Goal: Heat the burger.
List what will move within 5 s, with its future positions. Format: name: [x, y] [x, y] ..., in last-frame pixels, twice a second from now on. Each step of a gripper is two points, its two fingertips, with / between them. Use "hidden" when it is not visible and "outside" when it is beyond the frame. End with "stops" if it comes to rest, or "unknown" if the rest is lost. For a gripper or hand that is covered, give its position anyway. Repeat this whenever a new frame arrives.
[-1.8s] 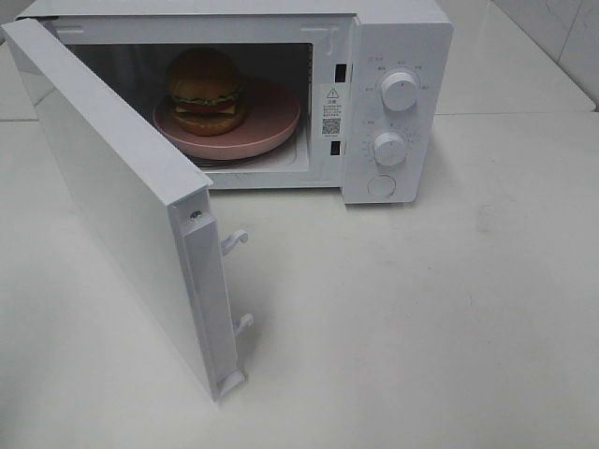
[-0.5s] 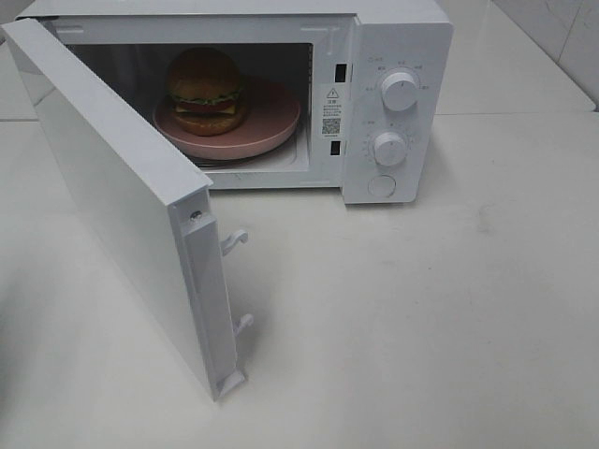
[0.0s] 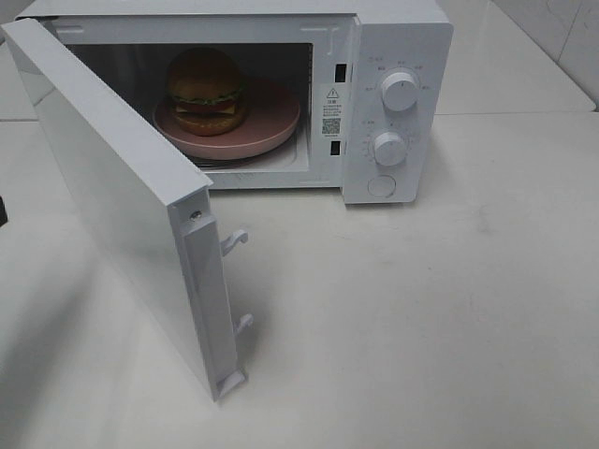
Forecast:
white microwave door: [124, 198] [125, 198] [180, 154] [192, 129] [194, 116] stops
left gripper: [0, 206]/[5, 215] [73, 152]/[78, 159] [155, 143]/[161, 148] [213, 111]/[220, 115] [257, 102]/[264, 104] [264, 107]/[271, 109] [283, 138]/[290, 141] [313, 246]/[316, 253] [191, 236]/[186, 247] [122, 222]/[113, 235] outside

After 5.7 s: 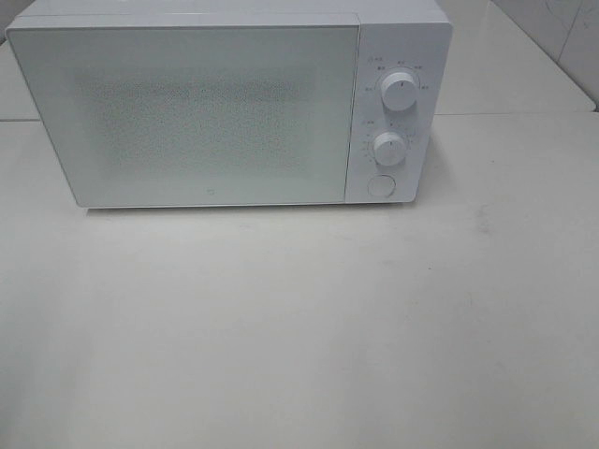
right gripper: outside outside outside outside outside outside outside outside outside [523, 138]/[571, 116] [477, 130]/[537, 119]

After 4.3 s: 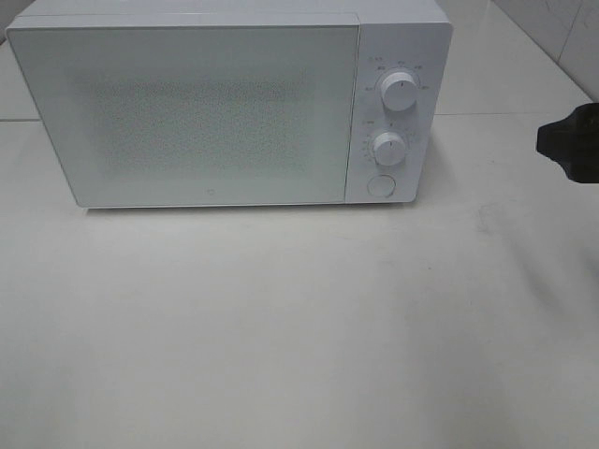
right gripper: [541, 140]/[585, 114] [495, 133]/[550, 118] [442, 137]/[506, 129] [396, 157]/[464, 152] [384, 167]/[452, 163] [364, 154]/[431, 152] [352, 147]/[418, 145] [353, 145]/[419, 144] [357, 143]/[421, 143] [370, 145]/[408, 146] [374, 143]/[404, 150]

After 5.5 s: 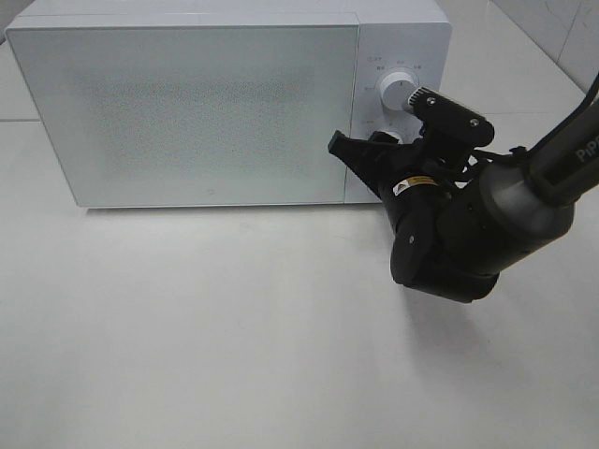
right gripper: [375, 139]/[403, 154] [383, 135]/[396, 160] [389, 133]/[389, 164] [394, 134]/[383, 163] [395, 134]/[382, 163] [382, 130]/[375, 174] [365, 126]/[366, 187] [367, 136]/[374, 198] [357, 155]/[380, 208] [352, 195]/[382, 201] [407, 238]/[425, 197]

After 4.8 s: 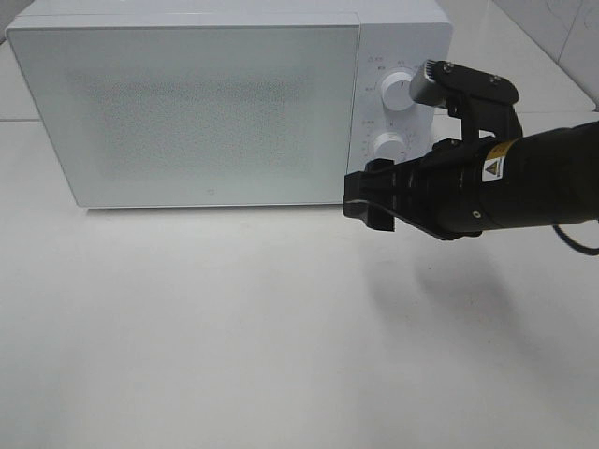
right gripper: [371, 223]/[382, 182] [462, 261]/[490, 220] [554, 300]/[597, 257] outside outside outside outside outside outside outside [527, 157]/[558, 117]

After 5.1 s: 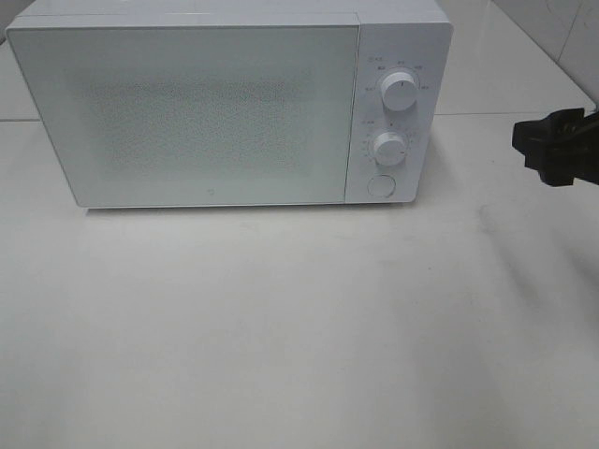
right gripper: [527, 157]/[558, 117] [498, 170]/[548, 151] [461, 187]/[530, 186] [414, 202]/[487, 204] [400, 200]/[472, 206] [413, 206]/[457, 226] [422, 219]/[438, 242] [412, 224]/[416, 236] [392, 210]/[394, 220] [379, 195]/[381, 204] [381, 187]/[382, 194]

